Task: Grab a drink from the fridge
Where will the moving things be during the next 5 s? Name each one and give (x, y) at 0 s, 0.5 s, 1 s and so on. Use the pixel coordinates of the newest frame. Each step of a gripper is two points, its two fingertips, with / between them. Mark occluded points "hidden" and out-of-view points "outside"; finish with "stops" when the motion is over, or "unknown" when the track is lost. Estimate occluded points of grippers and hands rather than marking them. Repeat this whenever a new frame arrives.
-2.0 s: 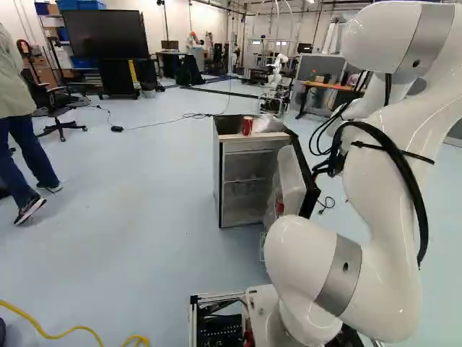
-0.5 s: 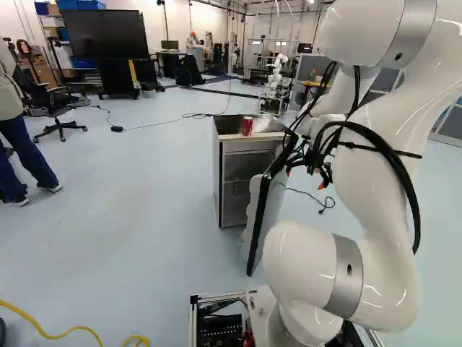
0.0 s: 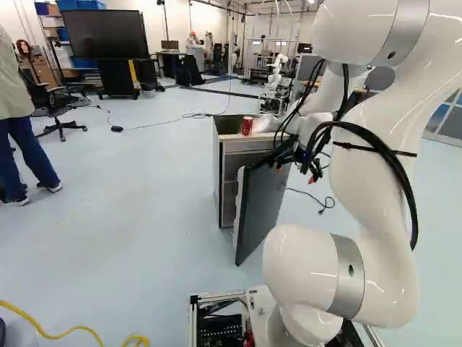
black mini fridge door: (261, 198) (258, 194) (256, 190) (255, 187) stops
robot's right gripper: (280, 173)/(307, 183) (271, 169)/(297, 177) (262, 165)/(287, 171) (253, 160)/(278, 166) (246, 156)/(271, 161) (246, 153)/(270, 158) (247, 153)/(272, 158) (250, 153)/(275, 158) (250, 146)/(276, 151) (245, 134)/(271, 138) (242, 119)/(269, 123)

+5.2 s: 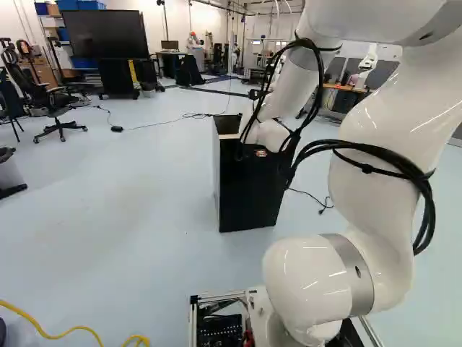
robot's right gripper: (242, 115)/(268, 119) (239, 117)/(265, 120) (236, 120)/(260, 123) (231, 121)/(255, 122) (232, 121)/(255, 122) (239, 119)/(247, 120) (239, 113)/(248, 113) (239, 108)/(249, 109) (240, 109)/(249, 110) (240, 112)/(250, 113) (242, 119)/(252, 120)

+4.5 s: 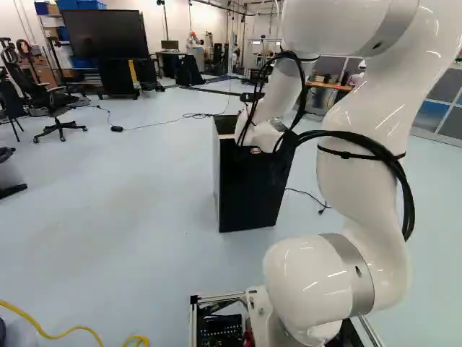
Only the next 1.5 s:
red soda can: hidden hidden (250, 135) (251, 147)
robot's right gripper: (240, 112)/(250, 113) (242, 120)/(252, 120) (244, 133)/(255, 133) (246, 145)/(258, 145)

